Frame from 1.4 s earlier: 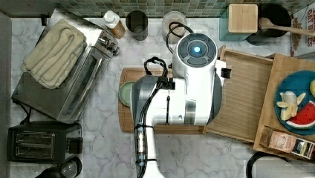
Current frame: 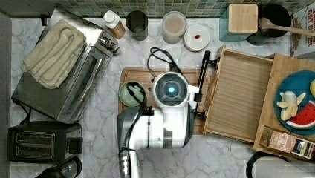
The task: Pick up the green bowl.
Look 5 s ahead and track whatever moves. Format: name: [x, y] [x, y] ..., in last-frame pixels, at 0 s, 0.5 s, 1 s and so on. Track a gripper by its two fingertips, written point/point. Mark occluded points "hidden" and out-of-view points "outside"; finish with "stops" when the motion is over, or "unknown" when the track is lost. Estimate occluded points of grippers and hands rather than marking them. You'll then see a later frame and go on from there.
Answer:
green bowl: [131, 94] [131, 94] [131, 94] [131, 94] [131, 94] [131, 94] [131, 94] [132, 95] [133, 99] hidden [145, 100]
gripper: [163, 100]/[160, 97] [140, 104]/[134, 96] [133, 117]/[121, 98] [133, 117]/[124, 99] [138, 117]/[129, 99] [139, 121]/[131, 103] [138, 119]/[130, 102] [137, 116]/[133, 108] [137, 117]/[135, 113] [140, 121]/[139, 117] [148, 128]/[145, 125]

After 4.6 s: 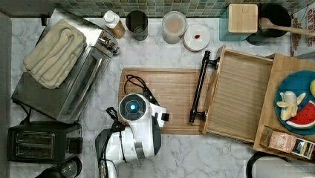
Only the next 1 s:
green bowl: hidden [145, 100] [157, 101]
gripper: [141, 123]/[139, 119] [150, 125]/[148, 121] [162, 120]/[159, 116]

